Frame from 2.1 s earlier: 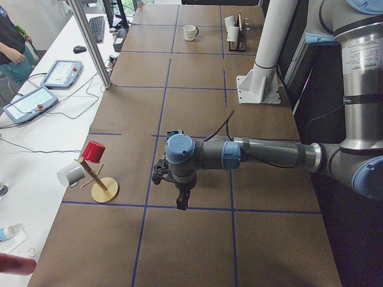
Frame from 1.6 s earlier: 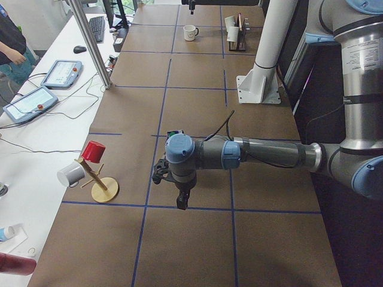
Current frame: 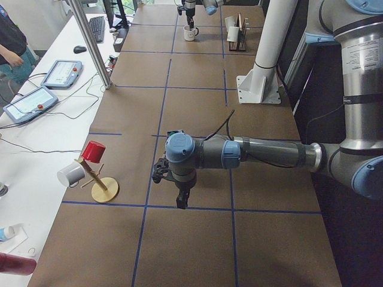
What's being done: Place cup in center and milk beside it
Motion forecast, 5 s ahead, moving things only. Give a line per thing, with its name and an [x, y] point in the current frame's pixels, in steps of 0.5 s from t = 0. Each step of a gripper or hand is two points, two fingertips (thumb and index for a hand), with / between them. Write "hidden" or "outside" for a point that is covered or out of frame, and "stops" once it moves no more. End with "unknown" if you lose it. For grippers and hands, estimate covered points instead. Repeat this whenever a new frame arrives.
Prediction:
white mug with dark handle: [190, 33] [189, 33] [182, 43] [176, 57] [176, 69] [176, 76] stops
robot's left gripper: [185, 205]/[191, 184] [185, 205]/[191, 184] [185, 204]/[191, 183] [184, 203]/[191, 182] [184, 203]/[191, 182] [185, 200]/[191, 180] [185, 200]/[191, 179] [184, 200]/[190, 179] [172, 194]/[180, 175] [158, 185]/[168, 166] [155, 172]/[165, 153]
robot's right gripper: [192, 32]/[190, 28] [189, 32]/[189, 32] [179, 41]/[179, 41] [177, 60]/[177, 59] [177, 70]/[177, 70] [178, 74]/[178, 74] [177, 76]/[179, 73] [169, 64]/[172, 56] [167, 35]/[169, 28] [178, 12]/[176, 6] [194, 3]/outside

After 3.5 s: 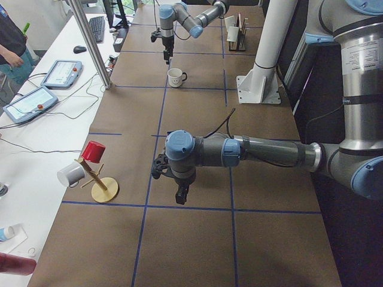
blue and white milk carton: [176, 147] [176, 147] [176, 147] [176, 147] [176, 147] [176, 147] [176, 147] [175, 147] [173, 139] [172, 116] [170, 94]
hand on the left: [23, 60]/[21, 66] [23, 61]/[21, 66] [24, 62]/[21, 67] [24, 62]/[22, 67] [26, 65]/[24, 70] [29, 68]/[26, 74] [31, 71]/[28, 77] stops
robot's left gripper: [183, 200]/[190, 179] [170, 194]/[179, 174] [158, 185]/[168, 166] [155, 170]/[165, 152] [164, 151]/[170, 134] [167, 142]/[171, 126] [169, 143]/[173, 128] [171, 148]/[174, 134] [170, 141]/[172, 135] [163, 114]/[165, 109] [167, 84]/[168, 79]
robot's right gripper: [168, 61]/[172, 54] [167, 32]/[169, 26] [179, 10]/[177, 4] [195, 3]/outside [201, 2]/outside stops

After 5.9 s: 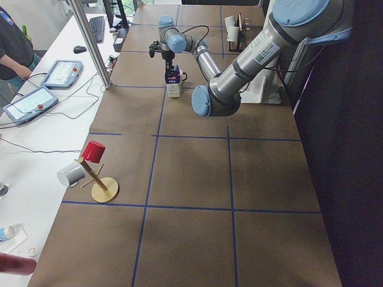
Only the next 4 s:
robot's left gripper: [170, 79]/[170, 73] [167, 76]/[169, 66] [157, 80]/[162, 70] [141, 120]/[151, 107] [156, 176]/[166, 158] [176, 209]/[183, 189] stops

